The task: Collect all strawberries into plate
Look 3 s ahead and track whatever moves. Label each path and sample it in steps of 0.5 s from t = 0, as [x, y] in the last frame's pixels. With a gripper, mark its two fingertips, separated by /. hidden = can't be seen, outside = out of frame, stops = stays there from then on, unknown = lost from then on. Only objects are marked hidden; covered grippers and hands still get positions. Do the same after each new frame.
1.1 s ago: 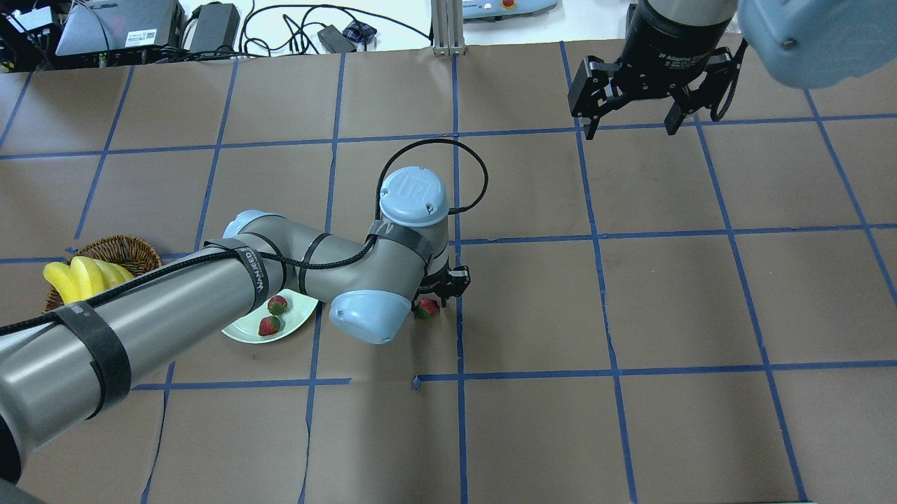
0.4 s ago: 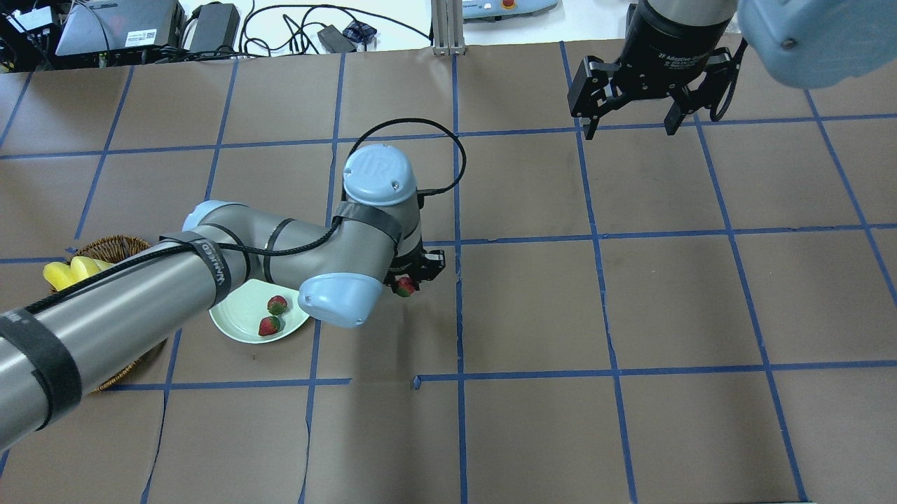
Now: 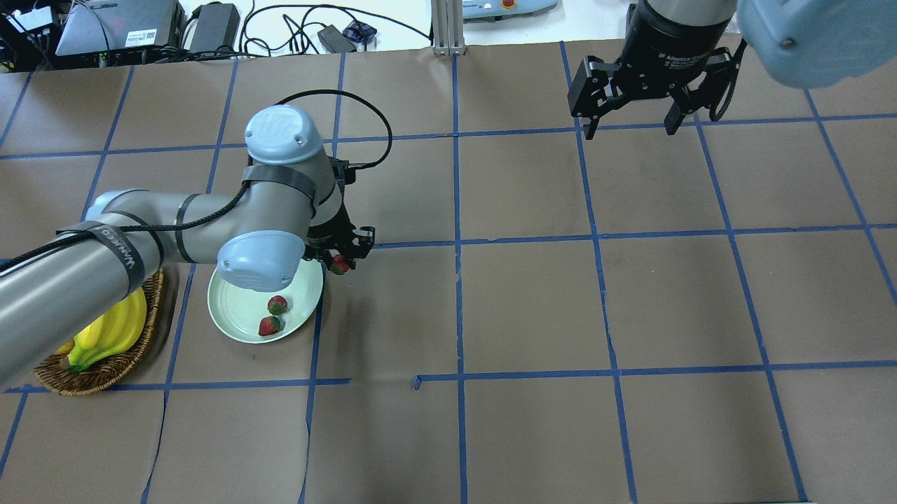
red strawberry: [338, 262] [270, 268] [263, 285] [269, 291] stops
robot's left gripper: [334, 266]/[353, 265] [263, 269]/[282, 270] [230, 287]/[270, 289] [217, 228]/[272, 233] [240, 156]/[304, 155] [246, 120]/[316, 116] [253, 150]/[323, 145]

